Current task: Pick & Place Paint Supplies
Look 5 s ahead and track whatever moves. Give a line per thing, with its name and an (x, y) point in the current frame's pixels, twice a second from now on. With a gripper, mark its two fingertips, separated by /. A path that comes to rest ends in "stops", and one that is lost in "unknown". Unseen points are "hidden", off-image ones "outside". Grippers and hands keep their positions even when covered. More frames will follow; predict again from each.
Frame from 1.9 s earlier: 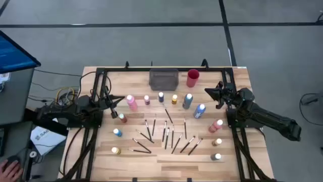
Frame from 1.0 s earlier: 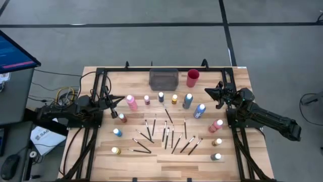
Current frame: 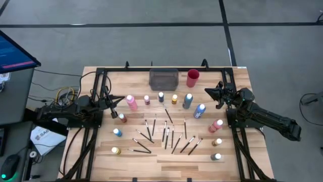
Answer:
robot's right gripper: (205, 89)/(205, 89) (205, 89)/(205, 89) (205, 88)/(205, 88) (207, 86)/(207, 86) (221, 80)/(221, 80) (208, 97)/(208, 97) (204, 127)/(204, 127) (209, 140)/(210, 140) (201, 139)/(206, 140) stops

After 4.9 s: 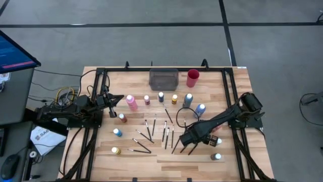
robot's right gripper: (199, 138)/(204, 140) (199, 140)/(204, 141) (200, 139)/(204, 140) (199, 137)/(204, 139) (200, 137)/(204, 139) (199, 137)/(204, 139) (200, 139)/(201, 139) (203, 137)/(203, 137) (197, 123)/(197, 123) (194, 91)/(194, 91) (202, 64)/(202, 64)

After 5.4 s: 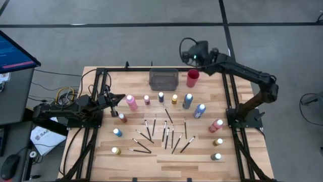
robot's right gripper: (195, 49)/(195, 49) (193, 48)/(193, 48) (194, 57)/(194, 57) (191, 61)/(191, 61) (193, 60)/(196, 59) (194, 85)/(198, 85) (191, 116)/(197, 117) (190, 135)/(198, 138) (191, 136)/(198, 138) (191, 136)/(195, 138) (193, 134)/(193, 135)

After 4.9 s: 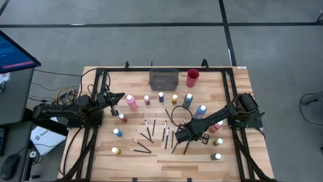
black paintbrush: (188, 144) (188, 136) hidden hidden hidden hidden hidden hidden hidden hidden hidden
robot's right gripper: (193, 136)/(193, 136) (192, 126)/(192, 126) (190, 92)/(190, 92) (200, 69)/(200, 69) (199, 62)/(199, 62) (193, 70)/(193, 70) (191, 72)/(195, 71) (188, 81)/(194, 80) (179, 115)/(185, 114) (179, 122)/(185, 121) (179, 119)/(185, 118)

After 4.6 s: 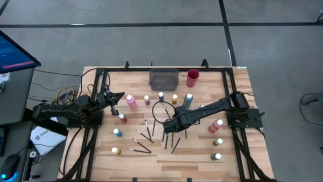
thin black paintbrush: (185, 128) (185, 128) (185, 128) (185, 128) (184, 128) (183, 127) (183, 117) (186, 96) (193, 74) hidden hidden
robot's right gripper: (179, 121)/(185, 120) (180, 118)/(186, 117) (183, 119)/(188, 118) (182, 119)/(185, 118) (183, 119)/(183, 119) (181, 117)/(181, 117) (180, 110)/(180, 110) (185, 82)/(185, 82) (195, 56)/(195, 56) (193, 55)/(193, 55) (194, 62)/(194, 62)

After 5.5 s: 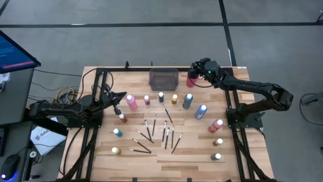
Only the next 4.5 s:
robot's right gripper: (191, 63)/(195, 62) (186, 72)/(191, 69) (169, 104)/(174, 101) (161, 106)/(165, 102) (161, 104)/(165, 100) (161, 105)/(166, 100) (161, 108)/(166, 103) (161, 106)/(166, 101) (158, 107)/(163, 103) (157, 107)/(162, 104)

